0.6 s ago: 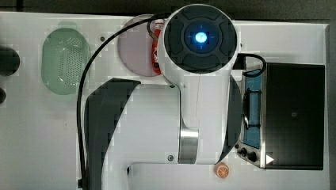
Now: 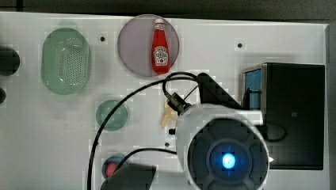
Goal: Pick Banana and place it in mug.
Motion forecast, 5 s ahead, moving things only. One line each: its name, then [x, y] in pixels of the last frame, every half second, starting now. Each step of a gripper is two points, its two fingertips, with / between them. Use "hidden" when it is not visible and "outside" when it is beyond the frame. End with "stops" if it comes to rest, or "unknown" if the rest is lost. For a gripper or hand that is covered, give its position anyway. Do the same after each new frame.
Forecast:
yellow peeled banana: [170, 111] hidden hidden hidden [167, 112] [169, 106] [172, 95] [154, 98] [124, 110] [99, 113] [96, 107]
gripper: [207, 132]/[181, 106] [195, 111]/[168, 99] [184, 104]/[161, 107] [185, 99]/[164, 105] [182, 119]/[167, 124] [180, 116]/[172, 118] [189, 101]/[179, 104] [184, 104]/[172, 105] [130, 118]/[118, 119] [90, 120]/[79, 118] [104, 120]/[92, 116]

